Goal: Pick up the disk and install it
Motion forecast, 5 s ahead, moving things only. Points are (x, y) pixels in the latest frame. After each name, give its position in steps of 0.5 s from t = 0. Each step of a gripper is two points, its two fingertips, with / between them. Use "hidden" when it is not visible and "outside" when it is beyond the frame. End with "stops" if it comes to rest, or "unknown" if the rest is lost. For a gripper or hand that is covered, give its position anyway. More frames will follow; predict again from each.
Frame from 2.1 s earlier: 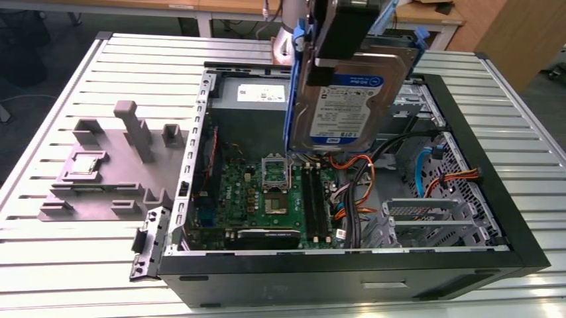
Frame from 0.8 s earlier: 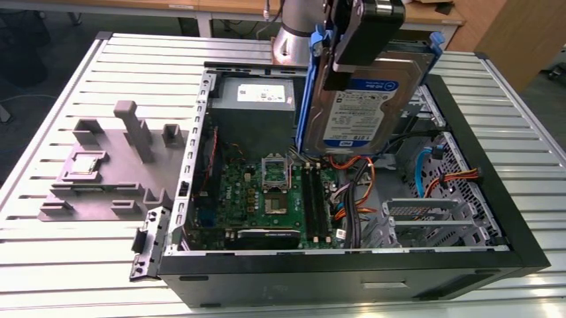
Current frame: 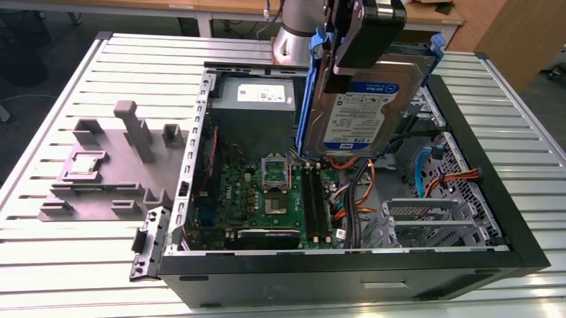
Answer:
hard disk in blue caddy: (363, 101) (364, 103) (365, 106) (366, 108) (370, 112) (375, 115) (381, 118) (381, 121) (386, 125) (392, 129) (397, 131)
gripper: (330, 71)/(334, 89) (330, 71)/(334, 89) (330, 74)/(334, 91) (331, 78)/(335, 96) (333, 83)/(337, 101) (341, 85)/(345, 104) (346, 88)/(351, 106) (346, 92)/(351, 111) (348, 97)/(353, 116) (359, 100)/(365, 120) (368, 104)/(375, 123)

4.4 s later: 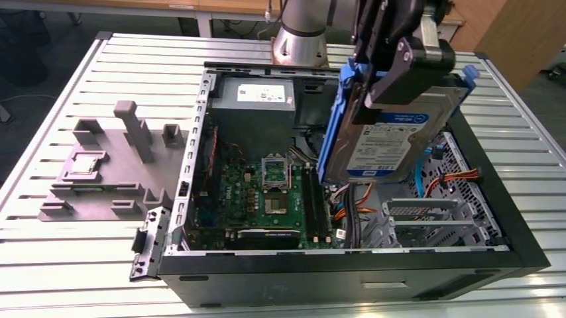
hard disk in blue caddy: (391, 129) (396, 131) (400, 133) (405, 135) (410, 138) (414, 140) (419, 142) (427, 144) (434, 146) (442, 148) (450, 149)
gripper: (357, 100)/(363, 119) (368, 103)/(374, 122) (370, 105)/(376, 124) (372, 107)/(379, 126) (376, 109)/(383, 129) (384, 112)/(391, 132) (386, 117)/(394, 136) (390, 120)/(398, 140) (401, 121)/(409, 141) (411, 122)/(421, 142) (419, 124)/(428, 144)

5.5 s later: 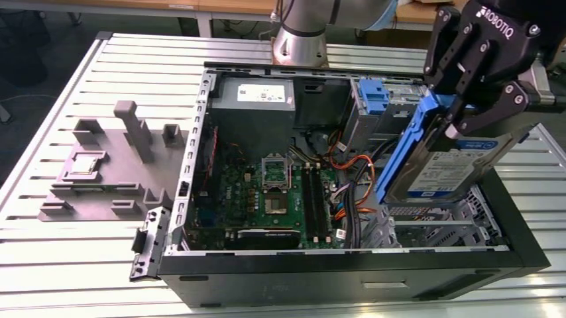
hard disk in blue caddy: (456, 150) (462, 151) (465, 152) (465, 152) (465, 152) (465, 152) (466, 152) (469, 154) (470, 156) (471, 158) (472, 161)
gripper: (426, 125)/(436, 145) (432, 126)/(442, 146) (435, 127)/(445, 147) (435, 127)/(446, 147) (435, 127)/(446, 147) (435, 127)/(446, 147) (436, 127)/(447, 147) (439, 128)/(449, 148) (440, 130)/(450, 150) (441, 133)/(451, 153) (442, 137)/(452, 157)

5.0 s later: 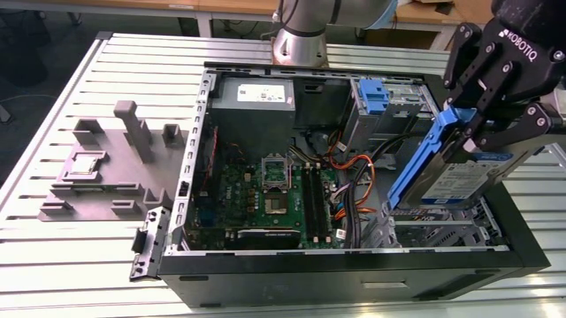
hard disk in blue caddy: (472, 161) (472, 165) (471, 169) (469, 171) (468, 173) (468, 174) (467, 175) (465, 177) (464, 178) (463, 180) (461, 182)
gripper: (442, 137)/(452, 157) (443, 141)/(453, 161) (442, 144)/(451, 165) (440, 147)/(449, 167) (439, 148)/(449, 168) (439, 148)/(448, 169) (439, 149)/(447, 169) (437, 151)/(446, 171) (436, 153)/(444, 173) (434, 155)/(443, 175) (432, 157)/(441, 177)

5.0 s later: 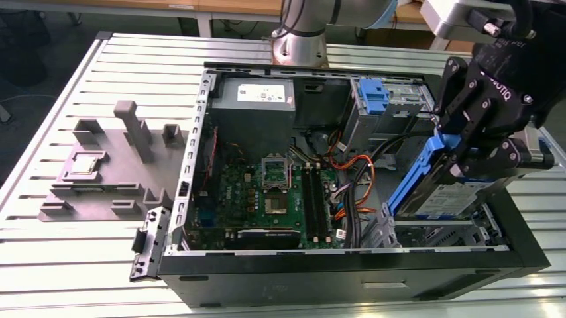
hard disk in blue caddy: (461, 182) (459, 184) (456, 187) (453, 190) (451, 193) (449, 195) (447, 197) (445, 199) (443, 201) (441, 204) (439, 206)
gripper: (432, 157)/(441, 177) (431, 160)/(439, 180) (428, 163)/(436, 183) (426, 166)/(434, 186) (424, 169)/(431, 189) (422, 172)/(429, 191) (420, 175)/(427, 194) (418, 177)/(425, 196) (416, 179)/(423, 198) (414, 182)/(421, 201) (413, 184)/(419, 203)

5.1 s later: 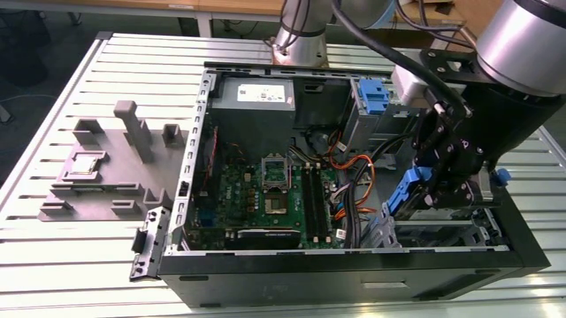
hard disk in blue caddy: (439, 207) (437, 208) (436, 210) (435, 211) (434, 212) (432, 214) (429, 218) (426, 223) (423, 227) stops
gripper: (412, 184)/(419, 203) (411, 186)/(417, 205) (409, 188)/(415, 207) (408, 190)/(414, 209) stops

